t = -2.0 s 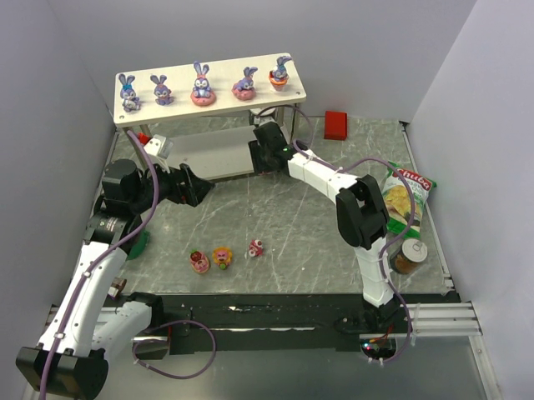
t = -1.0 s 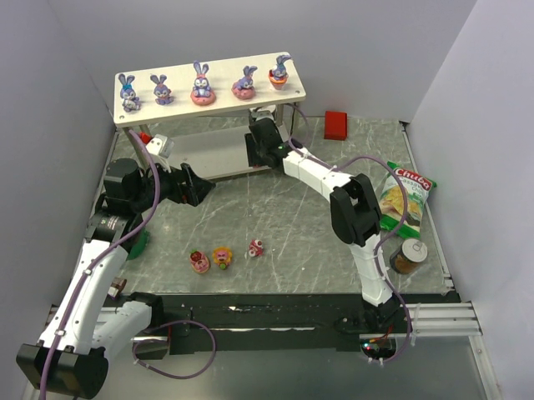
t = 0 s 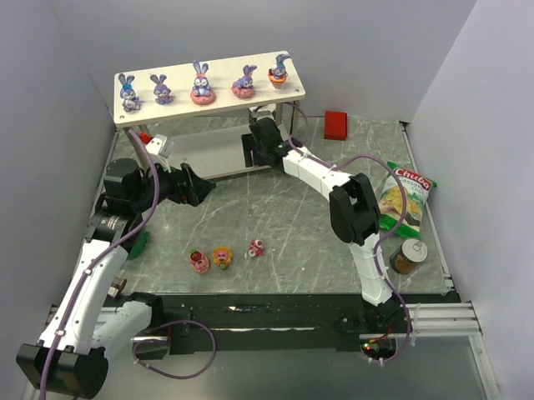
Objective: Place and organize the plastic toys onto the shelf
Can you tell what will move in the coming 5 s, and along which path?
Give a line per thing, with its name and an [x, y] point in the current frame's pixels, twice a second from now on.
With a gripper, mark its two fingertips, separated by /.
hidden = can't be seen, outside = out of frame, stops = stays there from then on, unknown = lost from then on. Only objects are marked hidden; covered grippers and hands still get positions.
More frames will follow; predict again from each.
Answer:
robot's left gripper: [192, 175]/[215, 183] [192, 175]/[215, 183] [192, 175]/[215, 183] [193, 175]/[215, 184] [194, 176]/[216, 185] [194, 176]/[216, 185] [194, 176]/[216, 185] [193, 176]/[215, 186] [193, 183]/[215, 189] [191, 187]/[214, 189] [188, 197]/[212, 196]
robot's right gripper: [250, 160]/[270, 157] [251, 164]/[269, 161] [248, 161]/[266, 158] [252, 159]/[266, 155] [253, 160]/[271, 153] [250, 160]/[271, 152] [255, 164]/[278, 156] [257, 177]/[281, 169] [245, 232]/[265, 221] [245, 234]/[272, 235] [241, 250]/[266, 254]

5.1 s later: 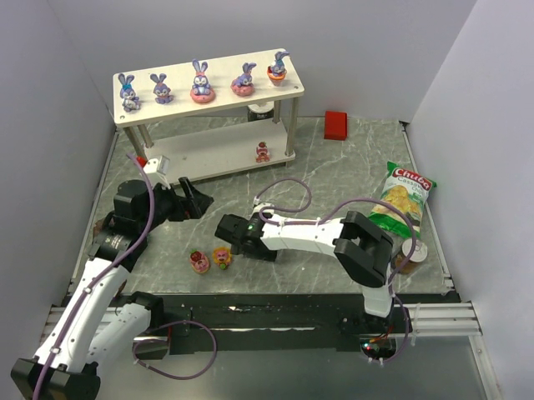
robot's right gripper: [243, 250]/[267, 254] [246, 249]/[267, 254] [251, 245]/[263, 247] [244, 226]/[255, 224] [239, 215]/[247, 208] [234, 217]/[252, 205] [238, 214]/[258, 207] [236, 212]/[255, 205] [237, 204]/[248, 200] stops

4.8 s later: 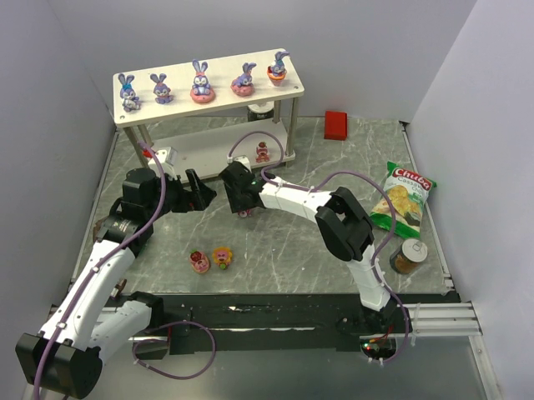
pink and white bear figurine: [244, 211] [244, 211] [240, 198] hidden hidden hidden hidden hidden hidden hidden [232, 160]
robot's left gripper: [190, 193]/[214, 192] [190, 193]/[214, 192] [190, 193]/[214, 192] [189, 192]/[214, 192] [190, 192]/[215, 192] [191, 192]/[215, 192] [191, 192]/[215, 192] [191, 192]/[215, 192] [191, 192]/[215, 192] [187, 198]/[211, 196] [181, 239]/[205, 226]
robot's right gripper: [237, 207]/[250, 204] [237, 208]/[247, 206] [233, 196]/[244, 192] [225, 166]/[235, 163] [225, 163]/[235, 159] [225, 162]/[235, 158] [226, 162]/[236, 158] [220, 165]/[241, 157] [221, 170]/[243, 162] [226, 186]/[249, 177] [234, 186]/[259, 180]

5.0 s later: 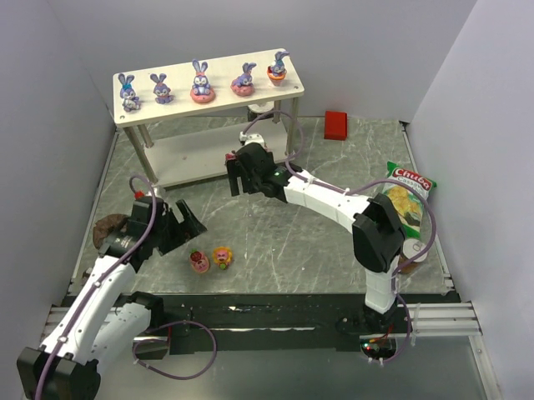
pink strawberry tart toy: [199, 262] [199, 262] [204, 247] [210, 226] [213, 219] [214, 218] [214, 218] [213, 217] [209, 210] [207, 180] [205, 170]
robot's left gripper: [181, 242]/[205, 229] [185, 266]/[205, 249] [189, 270]/[207, 256] [195, 245]/[195, 245] [190, 229]/[206, 221] [196, 214]/[215, 209] [203, 218]/[214, 216] [209, 218]/[212, 217] [202, 212]/[209, 209] [203, 180]/[208, 176] [202, 172]/[207, 167]
robot's right gripper: [235, 187]/[260, 181] [252, 206]/[277, 202] [258, 208]/[283, 206] [262, 206]/[286, 206] [262, 206]/[285, 205] [262, 205]/[285, 205] [263, 203]/[287, 203] [265, 202]/[289, 202] [267, 201]/[290, 201] [269, 202]/[292, 202] [273, 203]/[296, 203]

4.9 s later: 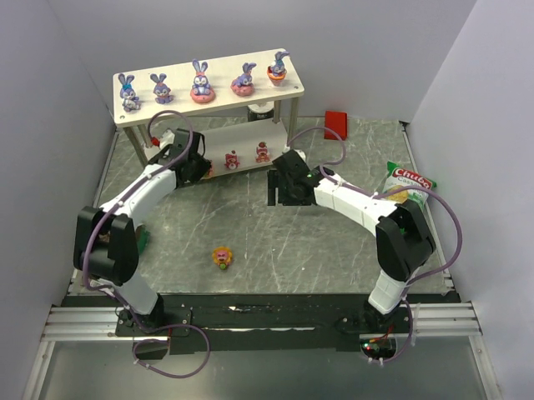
robot's left gripper: [202, 173]/[207, 168] [203, 172]/[207, 166] [203, 169]/[208, 164] [204, 167]/[208, 161] [202, 168]/[210, 158] [198, 171]/[211, 153] [195, 194]/[214, 175] [212, 238]/[237, 229] [211, 254]/[239, 250] [207, 257]/[233, 253] [212, 257]/[234, 253]
robot's right gripper: [272, 202]/[295, 202] [275, 205]/[298, 205] [276, 205]/[299, 205] [277, 206]/[300, 205] [277, 204]/[300, 204] [276, 203]/[299, 203] [278, 209]/[301, 209] [277, 213]/[302, 214] [280, 216]/[305, 217] [282, 218]/[307, 219] [284, 218]/[309, 220]

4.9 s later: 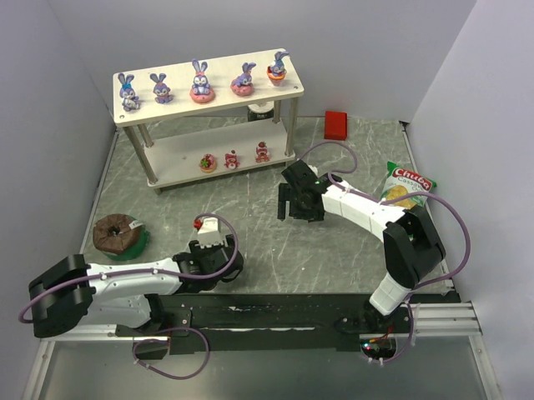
robot's left gripper: [212, 256]/[234, 253] [213, 257]/[233, 255] [213, 257]/[231, 254] [208, 250]/[225, 247] [189, 210]/[206, 203] [174, 191]/[191, 185] [167, 183]/[184, 178] [164, 180]/[181, 174] [162, 173]/[178, 167] [165, 170]/[181, 165] [165, 167]/[181, 162]
robot's right gripper: [283, 218]/[308, 219] [284, 218]/[309, 219] [285, 217]/[310, 219] [286, 217]/[310, 219] [288, 216]/[312, 218] [289, 209]/[314, 212] [290, 204]/[314, 208] stops

